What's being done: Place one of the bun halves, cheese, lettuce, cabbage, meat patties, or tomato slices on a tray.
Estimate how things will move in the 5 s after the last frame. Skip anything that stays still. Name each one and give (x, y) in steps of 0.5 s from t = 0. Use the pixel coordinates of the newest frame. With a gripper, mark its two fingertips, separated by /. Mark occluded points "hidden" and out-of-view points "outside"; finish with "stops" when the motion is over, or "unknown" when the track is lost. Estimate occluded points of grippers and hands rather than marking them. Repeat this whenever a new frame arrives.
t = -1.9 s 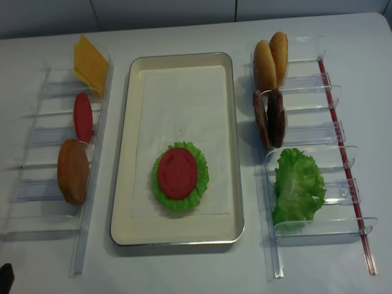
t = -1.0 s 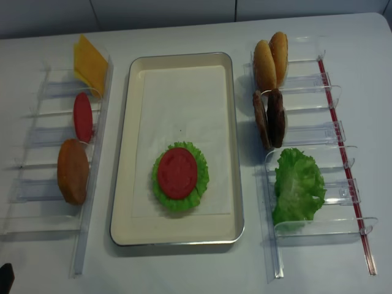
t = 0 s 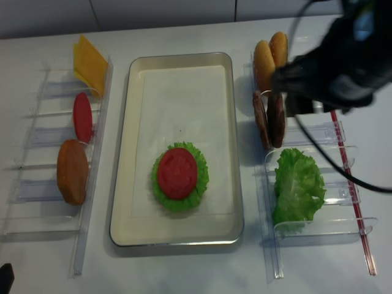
brown meat patty: (262, 120) (262, 120) (262, 120) (262, 120) (262, 120) (263, 121) (265, 117) (208, 114) (156, 159) (160, 113) (170, 133)
right gripper: (290, 110)/(309, 109) (248, 99)/(269, 99) (244, 105)/(267, 105) (245, 111)/(266, 110) (251, 116)/(266, 115) (257, 118)/(267, 116) (259, 108)/(269, 106) (206, 102)/(216, 103) (159, 145)/(167, 148) (166, 101)/(173, 108) (177, 120)/(183, 128)

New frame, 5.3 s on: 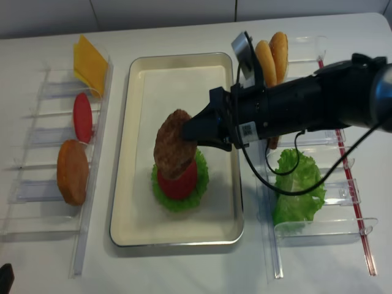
brown meat patty: (175, 145) (177, 152) (178, 160) (175, 158) (171, 152) (171, 156) (174, 162) (176, 169) stops
right gripper: (183, 131)/(189, 140) (184, 138)/(189, 146) (185, 146)/(190, 153) (182, 143)/(187, 151) (178, 137)/(183, 145) (178, 141)/(184, 149) (180, 148)/(186, 155) (182, 155)/(187, 161) stops

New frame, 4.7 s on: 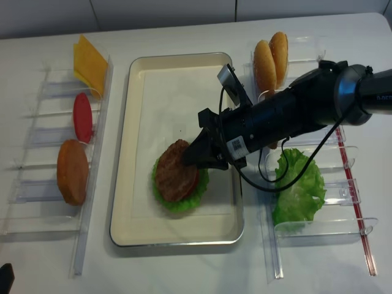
right gripper: (183, 158)/(188, 164) (183, 158)/(188, 164) (182, 155)/(190, 164) (182, 153)/(192, 165) (187, 158)/(199, 169) (192, 158)/(205, 167) (196, 150)/(211, 157) (219, 133)/(235, 136) (279, 131)/(299, 135) (339, 130)/(364, 134) outside

